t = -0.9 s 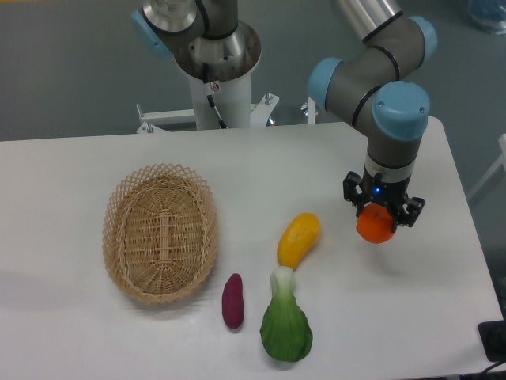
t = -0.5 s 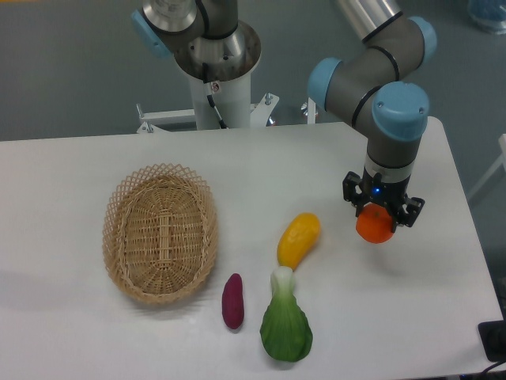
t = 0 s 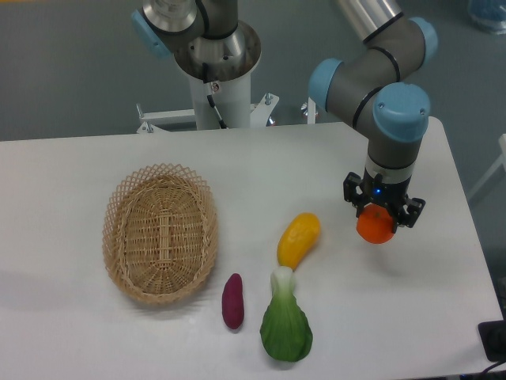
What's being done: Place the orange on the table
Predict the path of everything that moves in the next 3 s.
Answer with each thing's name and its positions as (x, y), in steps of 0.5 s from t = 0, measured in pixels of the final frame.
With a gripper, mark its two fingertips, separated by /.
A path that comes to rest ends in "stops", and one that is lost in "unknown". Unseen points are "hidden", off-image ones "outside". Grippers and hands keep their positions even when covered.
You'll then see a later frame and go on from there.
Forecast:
orange: (376, 224) (361, 217) (344, 200) (337, 197) (341, 197) stops
gripper: (394, 229)/(361, 215) (377, 221)/(347, 207) (358, 205)/(332, 189) (355, 198)/(323, 176) (362, 202)/(328, 181) (401, 209)/(361, 190) (422, 215)/(381, 195)

